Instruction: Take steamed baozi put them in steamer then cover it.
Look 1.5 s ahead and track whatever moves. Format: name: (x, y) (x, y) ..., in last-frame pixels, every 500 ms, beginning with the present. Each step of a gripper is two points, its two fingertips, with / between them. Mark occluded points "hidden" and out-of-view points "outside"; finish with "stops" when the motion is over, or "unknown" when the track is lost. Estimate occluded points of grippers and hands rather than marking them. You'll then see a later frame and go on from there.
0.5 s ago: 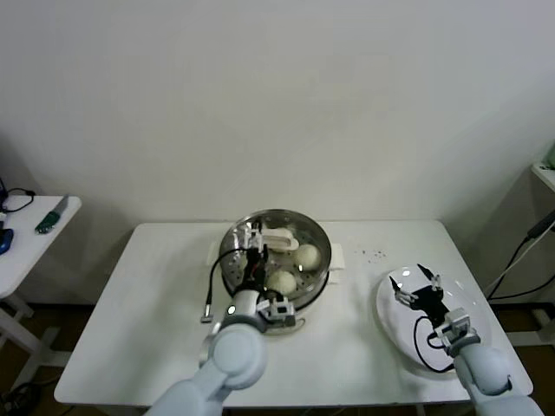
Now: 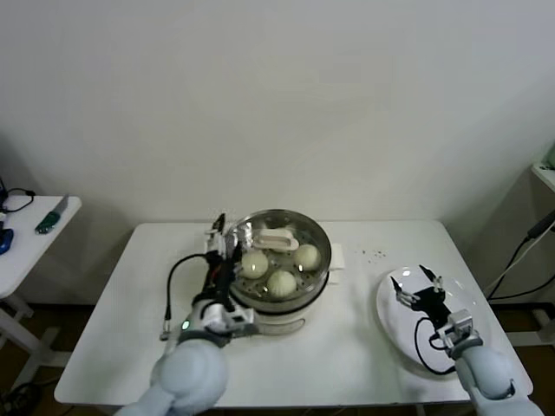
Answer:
robot's left gripper: (226, 215)/(242, 241) (149, 241)/(183, 258) (140, 272)/(180, 277) (138, 291)/(177, 292)
robot's right gripper: (421, 265)/(392, 275) (424, 269)/(394, 278) (428, 277)/(397, 285) (431, 283)/(399, 291)

